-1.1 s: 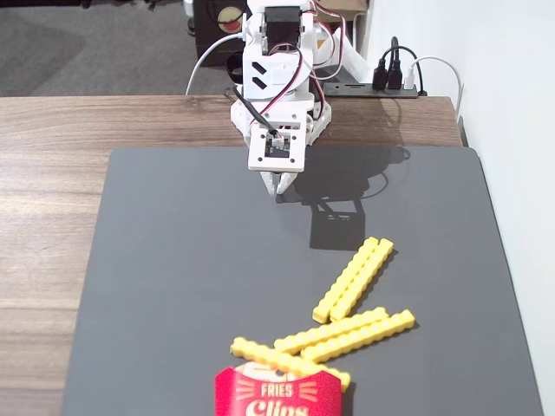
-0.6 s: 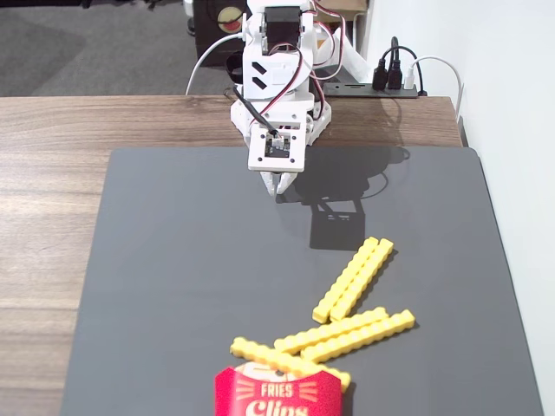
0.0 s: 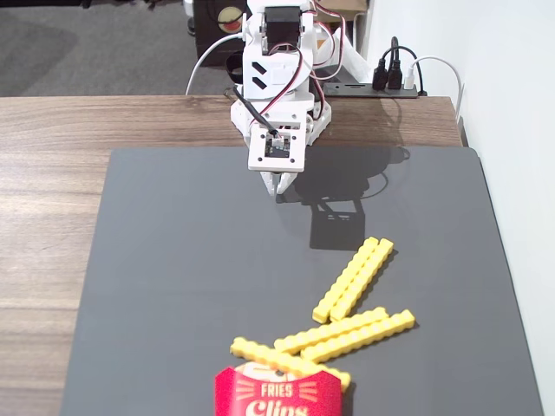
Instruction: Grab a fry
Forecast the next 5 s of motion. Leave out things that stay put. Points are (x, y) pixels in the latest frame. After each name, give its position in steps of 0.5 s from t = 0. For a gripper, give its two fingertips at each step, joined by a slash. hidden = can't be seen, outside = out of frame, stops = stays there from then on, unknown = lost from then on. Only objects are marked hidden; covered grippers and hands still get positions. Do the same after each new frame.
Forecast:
yellow crinkle fry: (362, 280) (362, 280) (362, 280) (362, 280) (362, 280) (362, 280) (362, 280) (363, 281) (364, 282) (364, 280) (353, 253)
yellow crinkle fry: (330, 330) (330, 330) (330, 330) (330, 330) (330, 330) (330, 330) (330, 330) (330, 330) (330, 330) (336, 333) (342, 335)
gripper: (276, 194)/(276, 194) (274, 195)/(274, 195) (285, 186)/(285, 186) (333, 185)/(333, 185) (345, 202)/(352, 204) (358, 238)/(386, 245) (371, 255)/(399, 262) (375, 263)/(403, 270) (376, 265)/(402, 271) (373, 263)/(379, 264) (358, 230)/(365, 231)

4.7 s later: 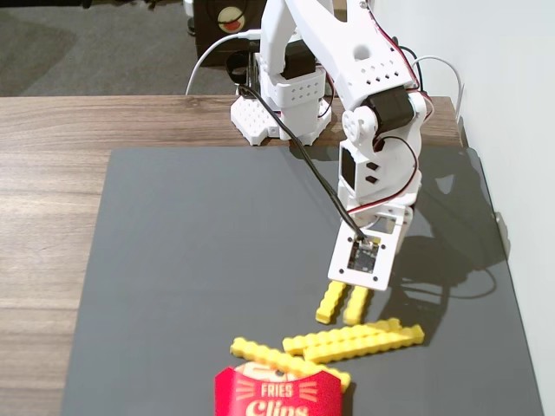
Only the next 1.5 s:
yellow crinkle fry: (364, 279) (345, 236) (282, 205) (254, 177)
gripper: (371, 260)/(377, 262) (340, 215)/(346, 216) (280, 187)/(287, 188) (248, 163)/(255, 164)

